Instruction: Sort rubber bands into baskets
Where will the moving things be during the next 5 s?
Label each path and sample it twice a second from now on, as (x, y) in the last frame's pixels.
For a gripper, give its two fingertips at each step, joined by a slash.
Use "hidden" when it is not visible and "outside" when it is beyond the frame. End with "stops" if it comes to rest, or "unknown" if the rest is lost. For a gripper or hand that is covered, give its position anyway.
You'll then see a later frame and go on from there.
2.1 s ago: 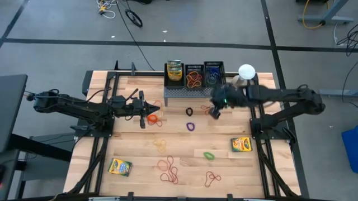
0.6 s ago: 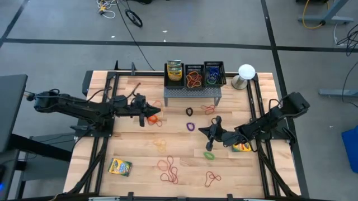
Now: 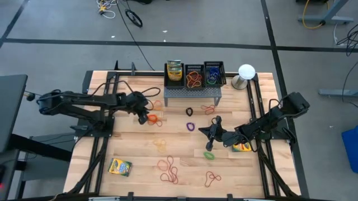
yellow rubber band: (156, 114) (156, 114) (153, 113) (150, 112) (150, 114) (161, 120) (173, 127) (180, 131) (184, 133) (184, 133) (182, 131)
robot's left gripper: (148, 110)/(149, 113) (151, 108)/(153, 112) (148, 111)/(148, 111) (147, 109)/(147, 109) (149, 111)/(149, 111) (162, 119)/(162, 119) (173, 125)/(173, 125) (178, 128)/(178, 128) (185, 131)/(185, 131) (181, 128)/(181, 132) (165, 120)/(166, 125)
robot's right gripper: (198, 129)/(199, 129) (198, 129)/(198, 129) (198, 129)/(198, 129) (198, 129)/(198, 129) (198, 129)/(198, 129) (196, 130)/(196, 129) (184, 135)/(186, 129) (180, 135)/(182, 128) (180, 137)/(181, 131) (182, 133)/(182, 133) (182, 131)/(182, 131)

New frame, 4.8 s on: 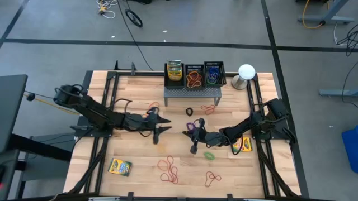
yellow rubber band: (182, 132) (181, 128) (181, 117) (184, 104) (187, 80) (190, 81) (192, 82) stops
robot's left gripper: (171, 122)/(172, 127) (159, 113)/(160, 117) stops
robot's right gripper: (183, 132)/(183, 132) (180, 129)/(180, 128) (180, 118)/(180, 118) (180, 107)/(180, 107) (186, 73)/(186, 73) (194, 63)/(194, 63) (191, 70)/(194, 68) (193, 69)/(201, 65) (196, 75)/(200, 73) (196, 102)/(197, 100) (194, 128)/(194, 127)

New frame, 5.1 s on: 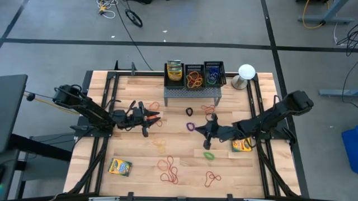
red rubber band: (163, 165) (163, 165) (163, 165) (163, 165) (163, 165) (163, 165) (163, 165) (163, 165) (166, 144) (172, 114) (185, 81)
robot's left gripper: (160, 113)/(161, 117) (160, 116)/(161, 119) (163, 116)/(163, 119) (167, 124)/(167, 125) (168, 134)/(167, 134) (163, 151)/(162, 155) (163, 157)/(162, 161) (162, 159)/(161, 162) (163, 146)/(163, 146) (172, 107)/(172, 107) (187, 73)/(187, 73)

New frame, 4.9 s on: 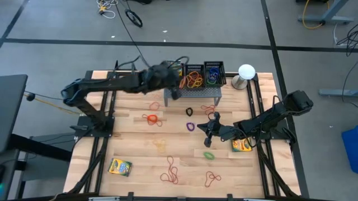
red rubber band: (182, 83) (196, 77) stops
robot's left gripper: (184, 77)/(184, 77) (193, 69)/(193, 69) (192, 73)/(193, 78) (172, 84)/(173, 85) (161, 111)/(161, 111) (157, 112)/(157, 113) stops
robot's right gripper: (197, 126)/(197, 125) (197, 126)/(197, 125) (197, 126)/(197, 125) (197, 125)/(198, 125) (195, 128)/(195, 127) (192, 133)/(192, 133) (195, 139)/(195, 138) (201, 161)/(203, 158) (205, 158)/(208, 151) (207, 157)/(209, 153) (203, 145)/(203, 144)

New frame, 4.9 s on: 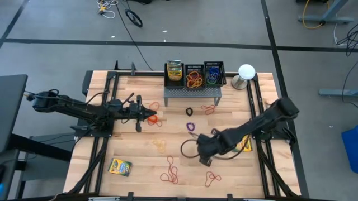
green hair tie: hidden (208, 106) (214, 81) (215, 73) stops
robot's left gripper: (157, 112)/(157, 113) (157, 112)/(157, 113) (157, 112)/(157, 113) (157, 112)/(157, 113) (157, 112)/(157, 113) (157, 112)/(157, 112) (156, 111)/(156, 112) (159, 129)/(159, 129) (166, 156)/(165, 159) (171, 165)/(168, 170) (171, 165)/(169, 167)
robot's right gripper: (204, 150)/(205, 149) (205, 107)/(206, 106) (215, 68)/(216, 67) (214, 75)/(216, 73) (214, 79)/(220, 74) (210, 118)/(210, 118) (205, 125)/(206, 125) (207, 124)/(207, 124) (205, 130)/(205, 129) stops

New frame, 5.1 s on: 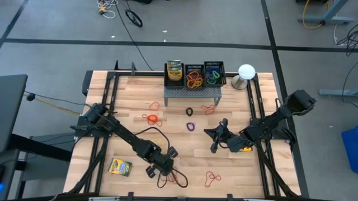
long red rubber band: (172, 170) (172, 170) (172, 170) (172, 170) (172, 168) (172, 160) (174, 156) (175, 151) (177, 143) (182, 121) (186, 98)
robot's left gripper: (170, 165)/(170, 165) (168, 160)/(168, 160) (173, 152)/(172, 156) (171, 153)/(170, 156) (171, 155)/(170, 156) (171, 143)/(171, 143) (174, 140)/(174, 140) (177, 138)/(177, 138) (177, 138)/(177, 138) (169, 129)/(169, 134) (157, 116)/(157, 121)
robot's right gripper: (204, 130)/(204, 130) (204, 130)/(204, 130) (204, 130)/(204, 130) (203, 130)/(204, 130) (203, 130)/(203, 129) (203, 130)/(203, 130) (200, 134)/(200, 134) (182, 144)/(184, 140) (172, 142)/(173, 138) (174, 140)/(174, 140) (182, 112)/(182, 112)

